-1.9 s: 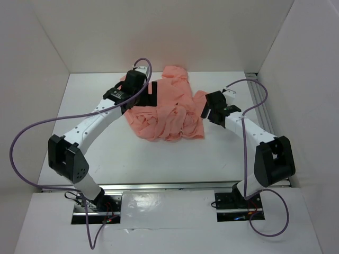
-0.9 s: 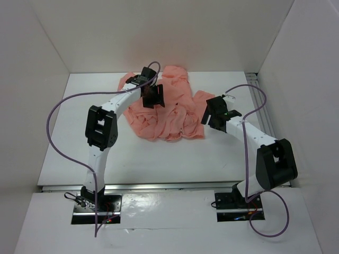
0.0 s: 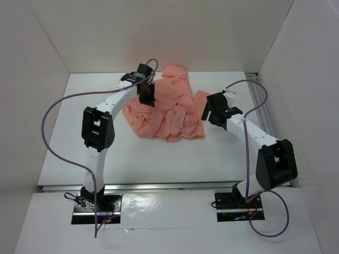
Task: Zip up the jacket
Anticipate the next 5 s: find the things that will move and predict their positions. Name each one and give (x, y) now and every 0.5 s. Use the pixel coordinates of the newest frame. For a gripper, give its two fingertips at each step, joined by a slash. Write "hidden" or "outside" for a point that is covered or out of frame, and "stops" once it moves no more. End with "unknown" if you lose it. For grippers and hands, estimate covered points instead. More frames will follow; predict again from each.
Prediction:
salmon pink jacket: (165, 105) (165, 104) (164, 105) (164, 105) (166, 102) (169, 108) (172, 115) stops
robot's left gripper: (153, 105)/(153, 105) (135, 77)/(135, 77) (132, 88)/(132, 88) (132, 87)/(132, 87) (124, 71)/(124, 71) (153, 98)/(153, 98) (131, 120)/(142, 120) (129, 146)/(141, 140) (140, 145)/(149, 139) (138, 144)/(150, 136) (141, 144)/(152, 134)
robot's right gripper: (208, 118)/(224, 123) (185, 122)/(199, 123) (178, 128)/(190, 131) (185, 132)/(187, 132) (206, 101)/(206, 101) (205, 117)/(205, 117) (199, 126)/(209, 127) (172, 140)/(185, 137) (174, 143)/(174, 143) (164, 128)/(164, 128) (174, 109)/(174, 109)

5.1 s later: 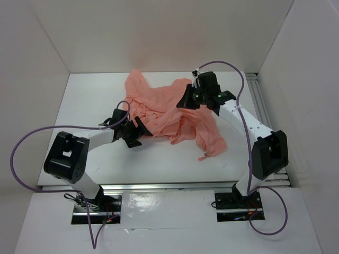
robot's left gripper: (141, 143)/(151, 134) (143, 136)/(150, 130) (139, 129)/(139, 129) (129, 82)/(129, 82) (158, 91)/(173, 88) (100, 81)/(115, 72) (93, 108)/(106, 98) (98, 114)/(111, 104) (100, 114)/(112, 104) (102, 115)/(114, 105) (115, 121)/(126, 112)
robot's right gripper: (177, 106)/(177, 106) (177, 104)/(177, 104) (178, 104)/(178, 104) (172, 135)/(172, 135) (176, 132)/(182, 131) (151, 129)/(159, 127) (144, 126)/(154, 122) (151, 133)/(160, 129) (154, 129)/(165, 124) (160, 130)/(164, 129) (167, 129)/(167, 129)

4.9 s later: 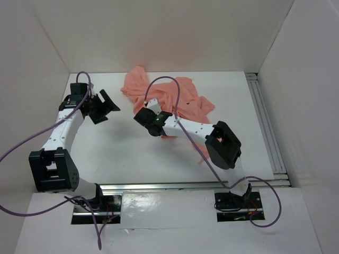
salmon pink jacket: (172, 110) (172, 110) (173, 110) (171, 110) (165, 112) (163, 113) stops
robot's left gripper: (108, 118)/(119, 109) (133, 127)/(146, 120) (149, 111)/(149, 111) (132, 102)/(132, 102) (119, 104)/(131, 98) (139, 135)/(151, 131) (158, 150)/(170, 148) (156, 149)/(156, 149) (143, 153)/(157, 154) (166, 154)/(177, 154) (173, 155)/(174, 154)
robot's right gripper: (165, 127)/(165, 127) (171, 121)/(171, 121) (167, 86)/(167, 86) (177, 96)/(177, 96) (171, 115)/(171, 115) (186, 131)/(196, 132) (192, 144)/(204, 144) (190, 151)/(202, 150) (191, 153)/(202, 152) (203, 138)/(214, 140) (204, 138)/(216, 139)

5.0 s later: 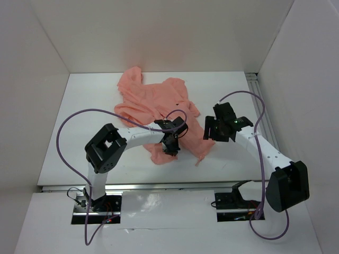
robot's left gripper: (173, 155)/(174, 154) (169, 152)/(169, 152) (162, 148)/(162, 148) (163, 149)/(163, 149) (163, 150)/(163, 150) (164, 150)/(164, 150) (165, 150)/(165, 150) (163, 149)/(163, 149) (162, 149)/(162, 149) (159, 147)/(159, 147) (152, 141)/(152, 141)
robot's right gripper: (204, 138)/(216, 139) (197, 149)/(208, 150) (196, 154)/(204, 154) (194, 155)/(201, 155) (196, 164)/(202, 165) (204, 160)/(204, 160) (213, 164)/(213, 164) (206, 155)/(208, 155) (194, 155)/(201, 153) (193, 161)/(193, 161) (176, 163)/(182, 162)

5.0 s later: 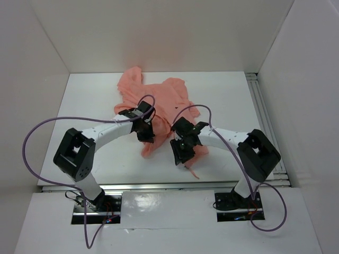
robot's left gripper: (152, 141)/(152, 141) (151, 141)/(151, 141) (152, 142)/(152, 142) (153, 143)/(153, 143) (153, 143)/(153, 143) (153, 142)/(153, 142) (156, 139)/(156, 139) (163, 138)/(163, 138) (170, 135)/(170, 135) (173, 141)/(173, 141) (167, 134)/(167, 134)
robot's right gripper: (176, 164)/(182, 162) (184, 157)/(191, 155) (185, 162)/(192, 160) (185, 167)/(192, 165) (185, 167)/(187, 167) (186, 166)/(186, 166) (183, 152)/(183, 152) (179, 147)/(179, 147) (178, 143)/(178, 143) (180, 142)/(180, 142) (180, 141)/(180, 141)

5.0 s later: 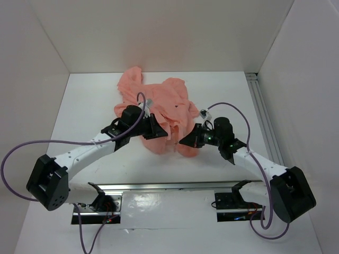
robot's left gripper: (167, 134)/(167, 134) (173, 138)/(173, 138) (178, 139)/(178, 139) (167, 138)/(167, 138) (168, 135)/(168, 135) (169, 132)/(169, 132) stops

